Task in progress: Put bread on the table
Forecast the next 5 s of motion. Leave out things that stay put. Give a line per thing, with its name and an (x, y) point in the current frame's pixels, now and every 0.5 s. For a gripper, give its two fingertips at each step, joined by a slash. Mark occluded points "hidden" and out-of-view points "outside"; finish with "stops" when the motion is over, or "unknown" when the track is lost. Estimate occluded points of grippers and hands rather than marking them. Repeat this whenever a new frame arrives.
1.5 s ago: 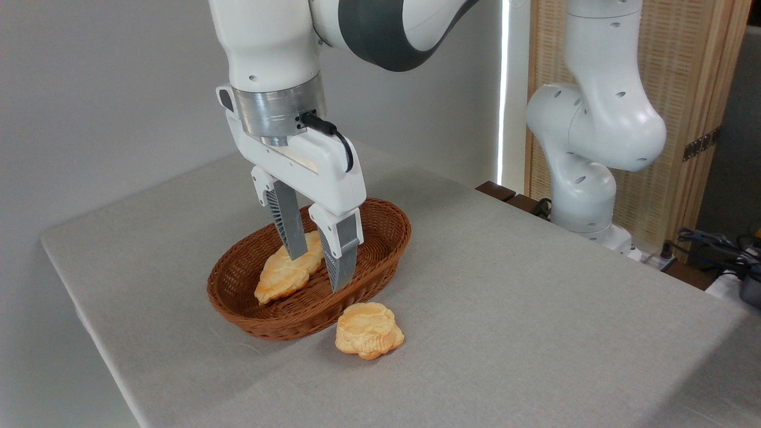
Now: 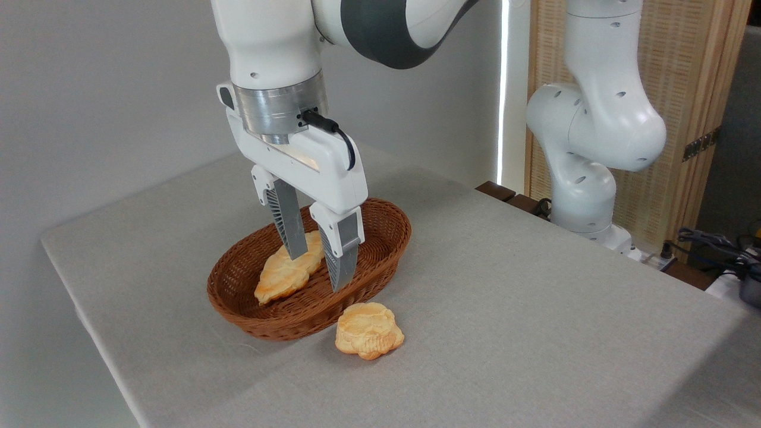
robot gripper: (298, 257)/(339, 289) (298, 257)/(339, 289) (298, 257)/(339, 289) (298, 257)/(339, 289) (298, 257)/(339, 289) (298, 257)/(339, 289) (298, 253)/(339, 285) (298, 247)/(335, 280) (297, 243)/(328, 276) (288, 246)/(319, 277) (278, 254)/(310, 282)

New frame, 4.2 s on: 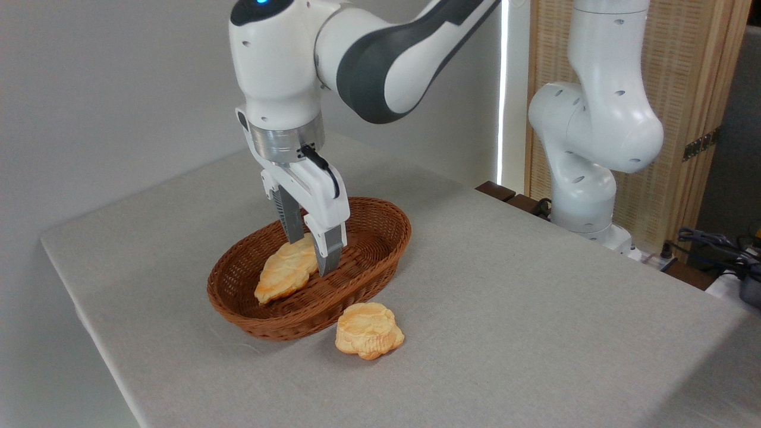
long braided bread: (291, 267) (289, 266) (288, 267) (288, 269) (306, 270) (335, 273) (363, 276) (395, 299) (430, 335) (446, 353) (450, 360)
robot gripper: (296, 241)/(326, 275) (283, 250)/(315, 279) (278, 255)/(308, 286) (280, 260)/(302, 284) (299, 264)/(316, 283) (327, 265)/(345, 286) (355, 267)/(374, 290) (367, 265)/(390, 294) (368, 262)/(397, 299) (347, 250)/(380, 287) (312, 233)/(349, 265)

